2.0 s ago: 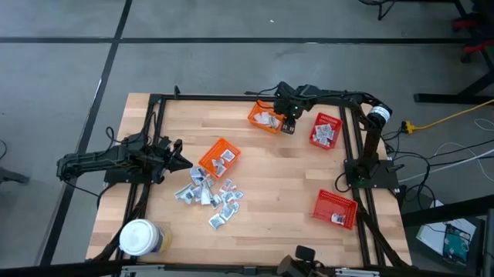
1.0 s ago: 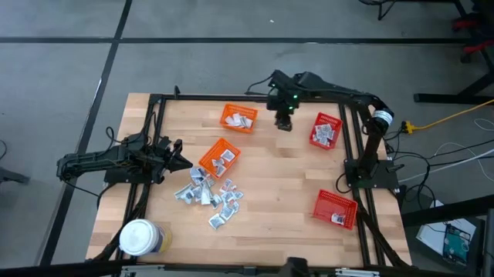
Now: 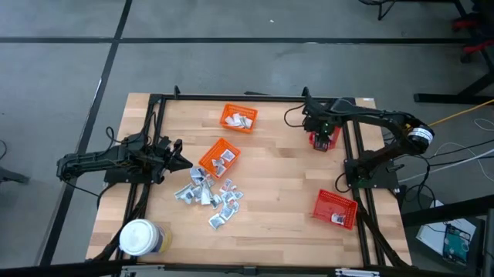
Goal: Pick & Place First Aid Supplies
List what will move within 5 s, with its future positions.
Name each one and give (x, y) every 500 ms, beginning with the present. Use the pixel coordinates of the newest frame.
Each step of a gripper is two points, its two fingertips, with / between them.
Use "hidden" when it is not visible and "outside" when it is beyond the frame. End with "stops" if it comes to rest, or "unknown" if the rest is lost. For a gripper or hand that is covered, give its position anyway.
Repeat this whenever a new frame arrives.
small red basket with many sachets: (326, 131) (311, 134) (297, 138) (289, 140) stops
larger red basket with few sachets: (334, 209) (334, 209) (334, 209) (334, 209) (334, 209) (334, 209) (334, 209) (332, 209) (308, 202) (278, 192) (266, 188)
robot's right gripper: (319, 139)/(321, 132) (304, 145)/(306, 138) (273, 148)/(273, 141) (262, 154)/(260, 147) (297, 187)/(293, 180) (327, 219)/(323, 211) (330, 217)/(329, 208) (318, 209)/(319, 201) (292, 203)/(293, 196) (262, 194)/(263, 187) (247, 188)/(245, 180)

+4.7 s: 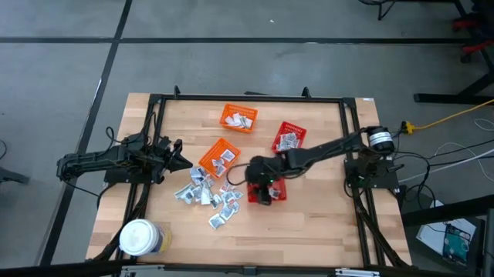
robot's left gripper: (192, 166)/(192, 167) (192, 166)/(192, 167) (192, 166)/(192, 167) (192, 166)/(192, 166) (192, 166)/(192, 166) (192, 166)/(192, 166) (192, 166)/(192, 166) (192, 166)/(192, 166) (194, 154)/(194, 154) (193, 159)/(193, 159) (187, 173)/(187, 174)
robot's right gripper: (249, 193)/(249, 186) (260, 189)/(256, 180) (298, 168)/(295, 160) (312, 168)/(309, 160) (318, 167)/(314, 159) (315, 170)/(312, 162) stops

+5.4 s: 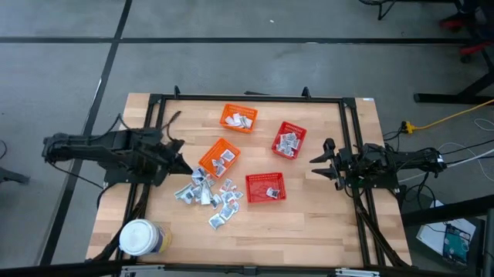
long wrapped bandage: (184, 192) (184, 192) (184, 192) (184, 192) (184, 192) (184, 192) (186, 194) (197, 194) (217, 179) (240, 154) (245, 126)
small white sachet: (188, 197) (188, 197) (188, 197) (188, 197) (188, 197) (187, 200) (189, 203) (190, 207) stops
robot's left gripper: (193, 174)/(193, 174) (187, 184)/(187, 186) (189, 184)/(190, 190) (191, 180)/(192, 186) (189, 184)/(191, 189) (192, 190)/(192, 191) (192, 193)/(192, 193) (204, 192)/(204, 192) (229, 173)/(230, 173) (248, 146)/(248, 146) (248, 116)/(249, 117)

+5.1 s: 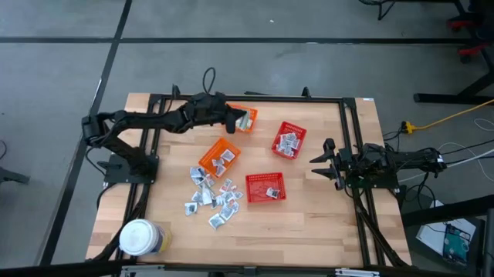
long wrapped bandage: (245, 120) (238, 108) (241, 114) stops
robot's left gripper: (246, 112)/(246, 112) (239, 99)/(239, 99) (240, 100)/(243, 104) (247, 121)/(248, 126) (243, 158)/(242, 164) (225, 186)/(223, 192) (216, 195)/(214, 202) (211, 202)/(209, 208) (209, 202)/(207, 208) (208, 197)/(207, 202) (207, 202)/(207, 202)

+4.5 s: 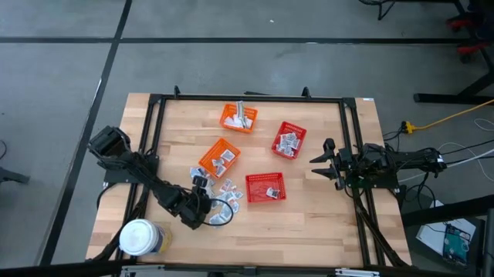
robot's left gripper: (208, 197)/(207, 202) (207, 202)/(207, 202) (210, 209)/(210, 209) (212, 202)/(212, 202) (229, 182)/(229, 182) (240, 148)/(240, 148) (238, 116)/(238, 116) (241, 111)/(241, 111) (240, 110)/(241, 110) (240, 108)/(243, 113) (235, 126)/(236, 132)

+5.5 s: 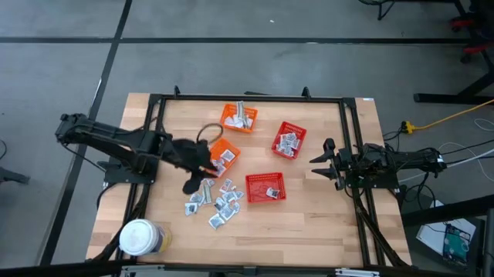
long wrapped bandage: (206, 193) (206, 193) (206, 193) (206, 193) (206, 193) (206, 193) (207, 194) (209, 196) (214, 191) (223, 175) (230, 163)
robot's left gripper: (218, 172)/(217, 177) (208, 191)/(207, 196) (207, 187)/(207, 191) (206, 184)/(206, 190) (205, 184)/(205, 193) (209, 185)/(208, 192) (206, 186)/(206, 190) (207, 194)/(207, 194) (210, 193)/(210, 193) (219, 176)/(219, 176) (229, 150)/(229, 150)

